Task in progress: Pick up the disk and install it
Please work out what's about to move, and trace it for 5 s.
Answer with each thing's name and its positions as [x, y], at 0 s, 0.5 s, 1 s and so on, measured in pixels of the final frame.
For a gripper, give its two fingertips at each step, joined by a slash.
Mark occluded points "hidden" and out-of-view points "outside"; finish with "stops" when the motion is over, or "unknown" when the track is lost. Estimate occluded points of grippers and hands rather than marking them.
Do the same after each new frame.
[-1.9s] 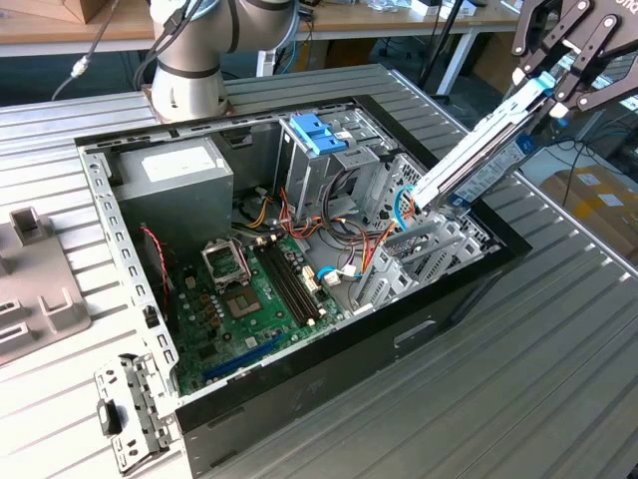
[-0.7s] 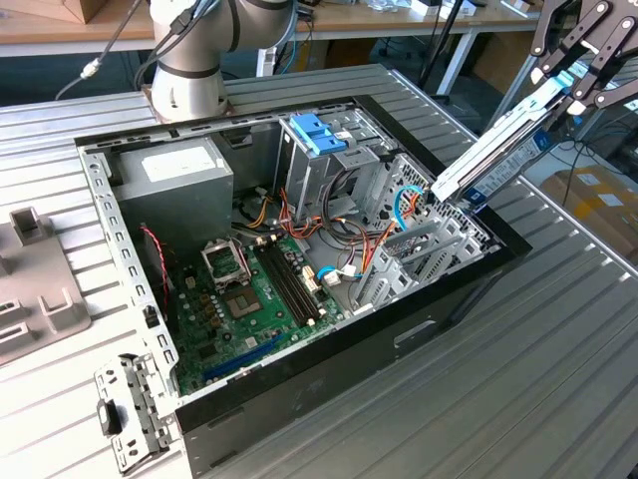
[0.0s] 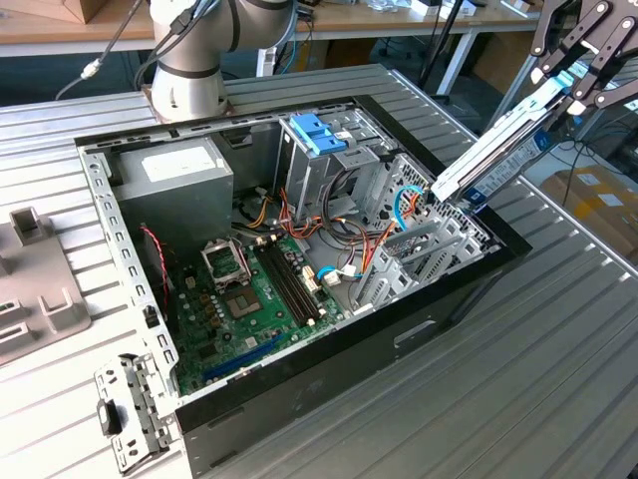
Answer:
hard disk in blue caddy: [509, 140] [515, 132] [521, 133] [525, 137] [527, 142] [526, 143] [516, 148] [507, 154] [498, 160] [487, 168] [482, 173]
gripper: [529, 107]/[548, 124] [535, 97]/[555, 115] [543, 96]/[563, 113] [545, 100]/[565, 117] [545, 106]/[565, 123] [544, 109]/[563, 126] [536, 113]/[555, 131] [525, 119]/[544, 137] [509, 126]/[529, 144] [494, 133]/[513, 153] [484, 141]/[503, 160]

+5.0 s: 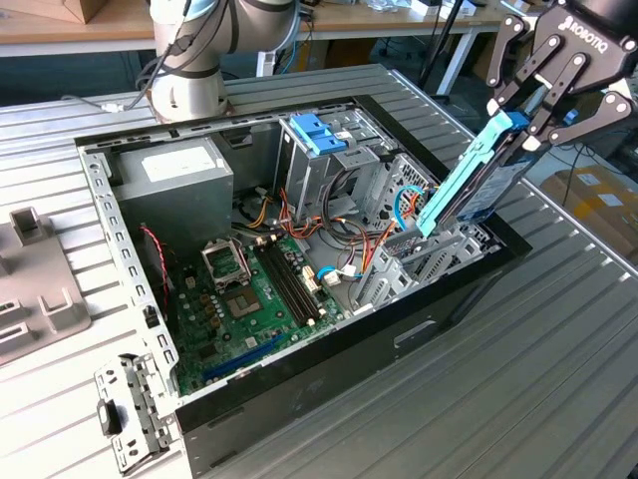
hard disk in blue caddy: [482, 173] [474, 178] [469, 181] [467, 183] [465, 186] [462, 188] [458, 191] [453, 195] stops
gripper: [484, 141]/[503, 160] [475, 145]/[494, 165] [471, 149]/[489, 169] [470, 151]/[488, 171] [466, 154]/[486, 174] [463, 156]/[483, 176] [458, 157]/[478, 177] [453, 162]/[473, 181] [450, 168]/[469, 187] [448, 172]/[467, 190] [451, 166]/[471, 185]

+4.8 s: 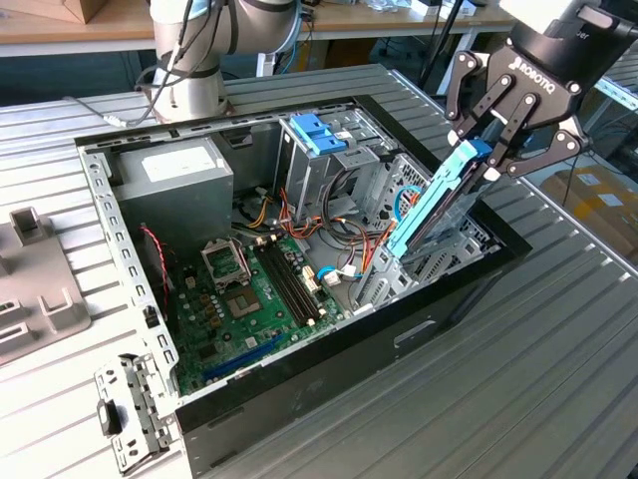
hard disk in blue caddy: [451, 197] [452, 194] [453, 193] [452, 191] [451, 190] [448, 193] [440, 206] [424, 235] [415, 251] [409, 261] [409, 261]
gripper: [449, 169]/[469, 188] [452, 165]/[472, 184] [454, 162]/[473, 181] [453, 161]/[472, 179] [451, 160]/[469, 179] [448, 164]/[465, 182] [444, 170]/[462, 188] [443, 169]/[462, 189] [442, 167]/[464, 191] [447, 174]/[459, 186] [462, 178]/[462, 178]

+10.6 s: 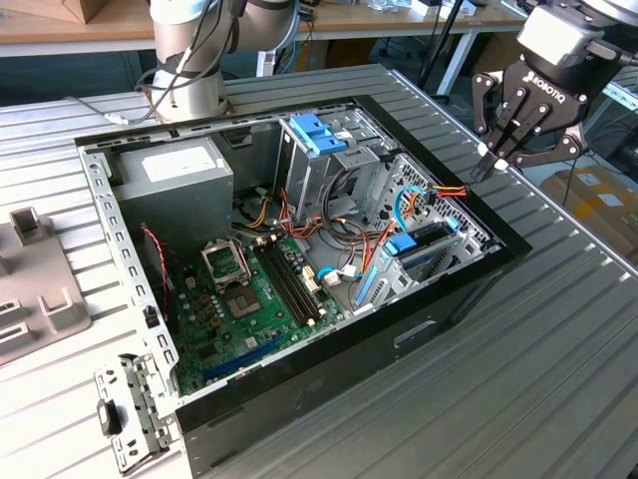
gripper: [480, 174]/[481, 175] [480, 175]/[481, 175] [480, 176]/[481, 176] [480, 176]/[481, 177] [480, 177]/[481, 177] [481, 177]/[481, 178] [481, 178]/[481, 178] [481, 179]/[482, 179] [481, 179]/[482, 180] [481, 179]/[482, 180] [470, 174]/[493, 185]

